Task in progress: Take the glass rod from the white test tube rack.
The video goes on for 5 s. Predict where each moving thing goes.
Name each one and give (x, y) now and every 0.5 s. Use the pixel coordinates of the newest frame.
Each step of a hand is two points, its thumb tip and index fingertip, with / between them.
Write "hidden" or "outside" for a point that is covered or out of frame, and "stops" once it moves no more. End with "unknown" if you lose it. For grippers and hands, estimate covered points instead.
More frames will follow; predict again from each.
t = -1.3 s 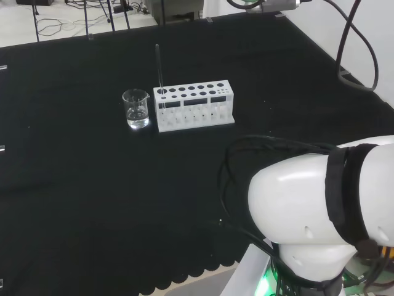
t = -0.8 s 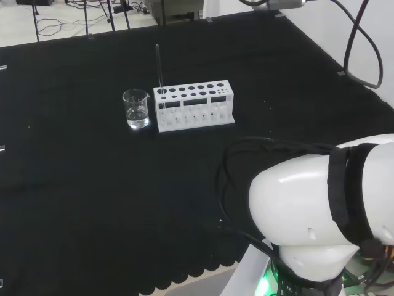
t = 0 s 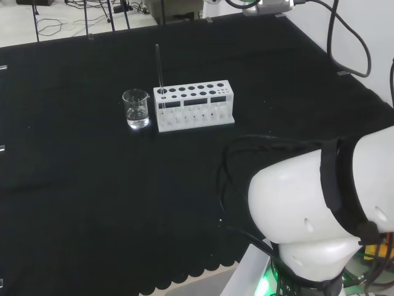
white robot hand: (213, 1)/(212, 0) (203, 2)/(202, 0) (192, 4)/(190, 0) (177, 9)/(175, 0) (161, 20)/(158, 0) (156, 31)/(153, 0) (155, 36)/(150, 3) (151, 47)/(146, 13) (148, 57)/(143, 26) (152, 60)/(148, 35) (158, 60)/(155, 42)

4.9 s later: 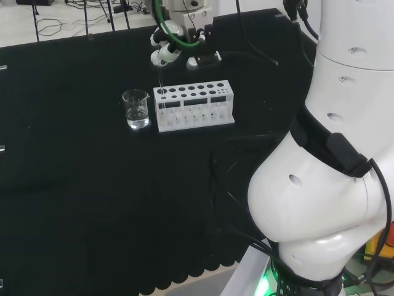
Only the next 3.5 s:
clear glass rod: (161, 84) (161, 84) (161, 84) (163, 84) (162, 83) (161, 81) (161, 72) (160, 65)
white robot hand: (158, 60)/(155, 42) (158, 58)/(155, 44) (157, 58)/(153, 47) (158, 59)/(155, 51) (156, 58)/(155, 52) (155, 56)/(154, 50) (155, 47)/(153, 41) (155, 40)/(153, 35)

